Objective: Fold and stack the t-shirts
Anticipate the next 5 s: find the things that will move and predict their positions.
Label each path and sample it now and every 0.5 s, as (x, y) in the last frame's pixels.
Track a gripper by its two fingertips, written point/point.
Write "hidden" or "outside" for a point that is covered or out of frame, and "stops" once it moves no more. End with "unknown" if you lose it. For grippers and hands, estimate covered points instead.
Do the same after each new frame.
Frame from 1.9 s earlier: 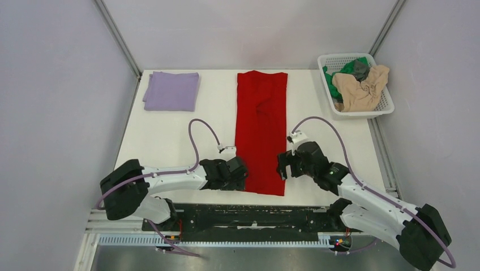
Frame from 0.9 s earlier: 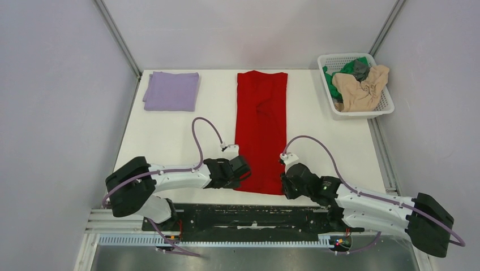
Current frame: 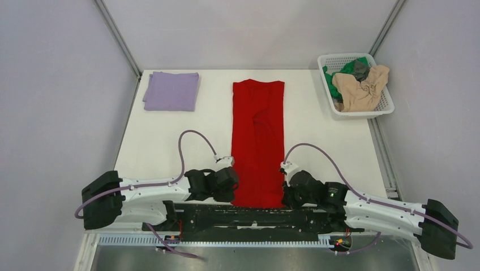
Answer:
red t-shirt: (258, 144) (258, 130) (258, 122) (258, 120) (258, 119) (258, 119) (258, 119) (258, 119) (256, 131) (250, 139) (247, 137)
robot's left gripper: (234, 197)/(234, 197) (241, 164)/(241, 164) (237, 130)/(237, 130) (236, 121)/(239, 121) (218, 111)/(236, 105) (218, 154)/(235, 149) (232, 154)/(238, 152) (236, 153)/(236, 153) (234, 161)/(234, 161) (229, 172)/(229, 172) (218, 144)/(218, 144)
robot's right gripper: (282, 202)/(282, 202) (278, 165)/(278, 165) (278, 134)/(279, 134) (277, 125)/(279, 125) (273, 114)/(292, 114) (278, 149)/(295, 146) (276, 156)/(293, 153) (276, 155)/(286, 154) (279, 164)/(279, 164) (281, 176)/(281, 176) (274, 141)/(275, 141)

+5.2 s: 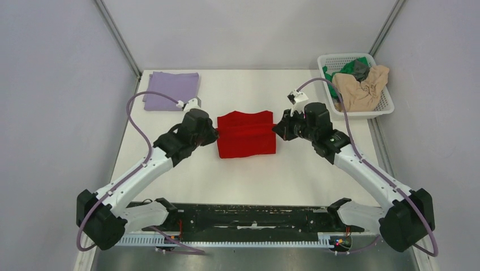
red t-shirt: (246, 135) (247, 133) (246, 131) (246, 131) (246, 131) (247, 135) (252, 155) (252, 154) (252, 153) (255, 147) (221, 115)
robot's left gripper: (217, 132)/(217, 132) (219, 116)/(219, 116) (220, 114)/(220, 114) (212, 111)/(229, 104) (225, 109)/(241, 102) (227, 120)/(242, 112) (222, 141)/(239, 132) (212, 154)/(230, 146) (225, 156)/(236, 151) (236, 143)/(236, 143) (205, 103)/(205, 103)
robot's right gripper: (274, 128)/(274, 128) (273, 115)/(273, 115) (270, 112)/(270, 112) (264, 106)/(280, 107) (251, 104)/(263, 104) (250, 113)/(262, 115) (255, 126)/(269, 127) (284, 115)/(301, 115) (302, 126)/(323, 129) (305, 131)/(327, 133) (307, 132)/(329, 135)

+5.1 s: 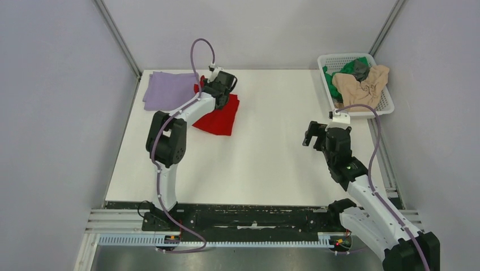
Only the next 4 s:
red t-shirt: (216, 110) (188, 85) (185, 81) (183, 78) (180, 75) (178, 80) (172, 88) stops
robot's left gripper: (200, 98)/(200, 98) (184, 70)/(184, 70) (181, 66)/(181, 66) (180, 63)/(180, 63) (178, 60)/(178, 60) (175, 64)/(175, 64) (162, 75)/(162, 75) (151, 78)/(169, 78) (165, 87)/(185, 82)
robot's right gripper: (307, 132)/(329, 135) (309, 133)/(332, 136) (311, 133)/(334, 136) (312, 133)/(335, 136) (311, 134)/(334, 137) stops

